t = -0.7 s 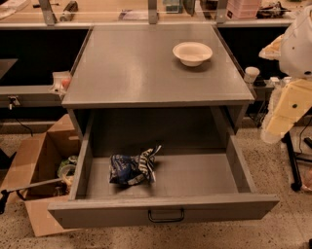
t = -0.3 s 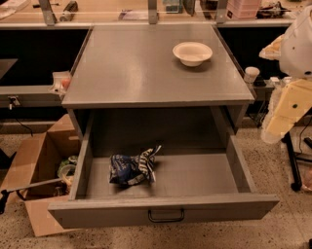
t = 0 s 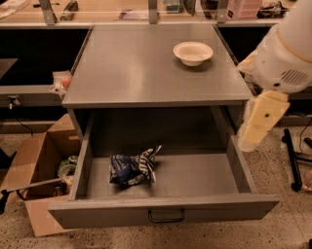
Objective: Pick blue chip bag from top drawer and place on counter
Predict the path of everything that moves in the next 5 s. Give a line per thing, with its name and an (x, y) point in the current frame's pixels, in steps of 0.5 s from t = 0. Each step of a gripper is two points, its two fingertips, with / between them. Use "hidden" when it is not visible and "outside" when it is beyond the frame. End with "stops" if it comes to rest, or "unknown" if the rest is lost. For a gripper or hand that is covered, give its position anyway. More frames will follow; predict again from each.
robot gripper: (246, 148)/(238, 68) (198, 162)/(197, 91) (154, 178)/(162, 111) (154, 188)/(162, 131) (143, 185)/(152, 130) (127, 175)/(136, 120) (110, 165)/(121, 110) (119, 173)/(129, 125) (128, 181)/(136, 141) (130, 182)/(137, 147) (132, 168)/(134, 158)

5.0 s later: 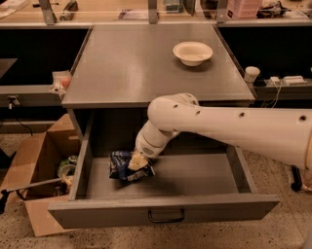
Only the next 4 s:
blue chip bag: (131, 165) (132, 150) (136, 138) (139, 117) (137, 72) (134, 57) (135, 60) stops
robot gripper: (132, 168)/(134, 158) (133, 149)/(136, 139) (138, 134)/(141, 125) (142, 112)/(146, 103) (141, 71)/(145, 60) (137, 56)/(142, 47) (137, 58)/(141, 51) (137, 62)/(143, 50) (132, 71)/(145, 44)

